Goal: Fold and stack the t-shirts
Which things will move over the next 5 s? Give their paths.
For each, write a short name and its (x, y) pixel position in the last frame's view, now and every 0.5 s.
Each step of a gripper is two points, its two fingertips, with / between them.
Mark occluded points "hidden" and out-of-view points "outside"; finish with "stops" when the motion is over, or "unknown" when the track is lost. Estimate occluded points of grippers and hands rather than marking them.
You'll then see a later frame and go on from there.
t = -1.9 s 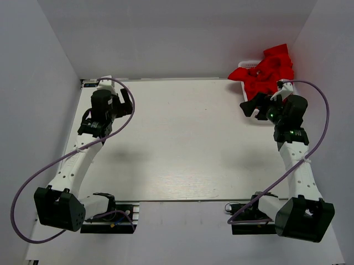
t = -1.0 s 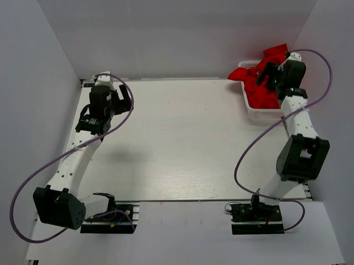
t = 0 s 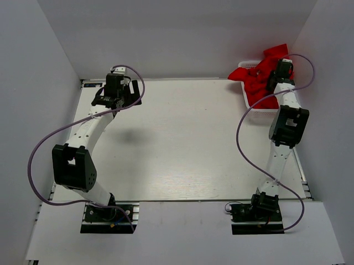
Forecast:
red t-shirt with white label: (265, 75) (268, 73) (275, 69) (277, 68) (276, 70) (279, 62) (283, 58) (274, 73) (270, 81) stops
robot's left gripper: (121, 101)/(139, 99) (123, 95)/(141, 94) (123, 93)/(141, 91) (123, 91)/(140, 90) (124, 92)/(141, 91) (125, 92)/(142, 91) (126, 92)/(144, 91) (127, 91)/(144, 91) (127, 90)/(144, 90) (127, 91)/(144, 91) (128, 94)/(145, 94)
robot's right gripper: (271, 88)/(276, 89) (279, 79)/(279, 79) (302, 43)/(302, 43) (308, 33)/(308, 33) (297, 40)/(297, 40) (312, 19)/(312, 19) (320, 7)/(320, 7) (286, 52)/(290, 52) (281, 49)/(292, 51) (260, 79)/(276, 81) (256, 89)/(270, 91)

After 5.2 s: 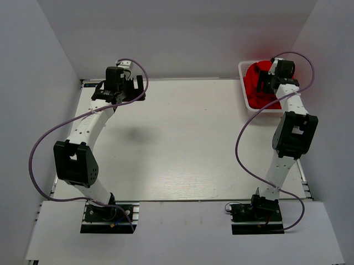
red t-shirt with white label: (270, 81) (269, 80) (274, 73) (281, 59) (276, 58) (251, 64) (184, 82) (161, 123) (163, 126) stops
robot's left gripper: (128, 95)/(145, 94) (127, 96)/(144, 96) (127, 96)/(144, 95) (127, 93)/(145, 93) (128, 93)/(145, 92) (125, 93)/(142, 92) (109, 96)/(128, 91) (106, 115)/(125, 109) (116, 125)/(133, 120) (126, 125)/(143, 122) (128, 127)/(144, 124)
robot's right gripper: (257, 90)/(269, 91) (264, 86)/(264, 86) (297, 31)/(297, 31) outside outside outside outside (173, 93)/(173, 93) (178, 110)/(193, 105) (189, 117)/(204, 113) (186, 129)/(200, 125)

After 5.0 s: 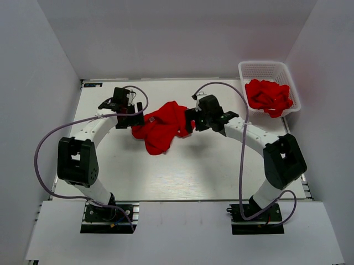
red t-shirt with white label: (163, 126) (163, 126) (163, 126) (163, 123) (166, 94) (177, 73) (190, 94) (186, 124) (187, 140) stops
robot's left gripper: (128, 127)/(144, 124) (139, 125)/(139, 125) (140, 118)/(140, 118) (139, 111)/(139, 111) (120, 71)/(120, 71) (97, 39)/(97, 39) (74, 55)/(74, 55) (119, 83)/(119, 83) (116, 109)/(132, 104) (131, 100)/(147, 101) (147, 114)/(162, 118)
robot's right gripper: (186, 128)/(200, 124) (180, 127)/(194, 124) (177, 121)/(188, 120) (190, 114)/(190, 114) (224, 69)/(224, 69) (263, 39)/(263, 39) (313, 38)/(313, 38) (226, 54)/(226, 54) (195, 99)/(210, 96) (202, 110)/(219, 109) (211, 139)/(227, 140)

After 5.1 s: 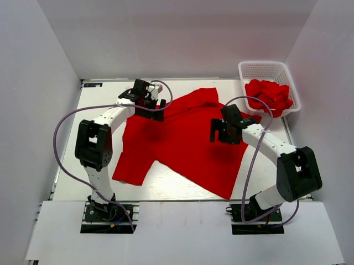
red t-shirt with white label: (187, 140) (187, 140) (179, 137) (175, 134) (174, 134) (174, 134) (174, 134) (174, 134) (174, 133) (174, 133) (173, 130)
robot's left gripper: (148, 116)/(162, 120) (147, 124)/(162, 127) (133, 134)/(148, 132) (136, 130)/(152, 127) (165, 85)/(178, 90) (174, 89)/(185, 98) (174, 93)/(183, 102) (177, 100)/(178, 100) (175, 93)/(175, 93) (156, 85)/(156, 85) (139, 76)/(139, 76)
robot's right gripper: (211, 141)/(228, 142) (213, 143)/(229, 145) (207, 129)/(222, 130) (202, 121)/(216, 121) (207, 119)/(223, 118) (211, 124)/(227, 125) (215, 123)/(230, 124) (218, 122)/(233, 124) (213, 127)/(228, 129) (211, 132)/(225, 135) (212, 132)/(227, 134)

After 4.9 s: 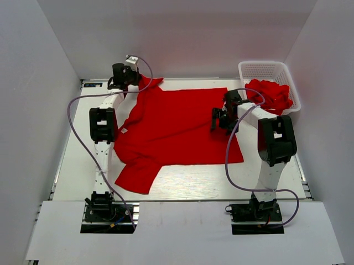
robot's left gripper: (142, 76)/(142, 76) (122, 71)/(136, 74) (124, 74)/(137, 76) (142, 95)/(154, 97) (137, 101)/(148, 101) (132, 95)/(145, 95) (127, 92)/(140, 90) (121, 94)/(135, 91) (118, 157)/(134, 150) (119, 185)/(134, 174) (121, 186)/(133, 174)
robot's right gripper: (212, 132)/(226, 134) (214, 132)/(229, 134) (215, 132)/(230, 134) (216, 134)/(232, 136) (217, 134)/(233, 137) (220, 134)/(236, 137) (219, 126)/(235, 128) (222, 117)/(238, 119) (228, 130)/(244, 133) (225, 131)/(242, 134) (225, 132)/(241, 136)

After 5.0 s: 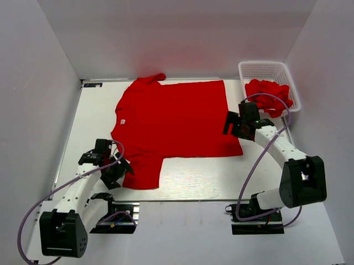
red t-shirt with white label: (172, 124) (172, 124) (172, 124) (172, 124) (173, 124) (173, 124) (174, 122) (173, 119) (174, 115) (174, 112) (174, 110)
robot's left gripper: (121, 185)/(133, 174) (124, 189)/(135, 180) (129, 185)/(129, 185) (132, 187)/(132, 187) (133, 189)/(133, 189) (135, 181)/(135, 181) (141, 156)/(141, 156) (144, 134)/(144, 134) (143, 113)/(143, 113) (141, 99)/(141, 99) (136, 94)/(136, 94)
robot's right gripper: (225, 132)/(241, 136) (224, 132)/(241, 136) (226, 137)/(242, 141) (228, 144)/(244, 152) (229, 148)/(241, 154) (229, 150)/(239, 156) (234, 153)/(234, 153) (233, 143)/(233, 143) (234, 132)/(234, 132) (233, 124)/(233, 124) (231, 116)/(231, 116)

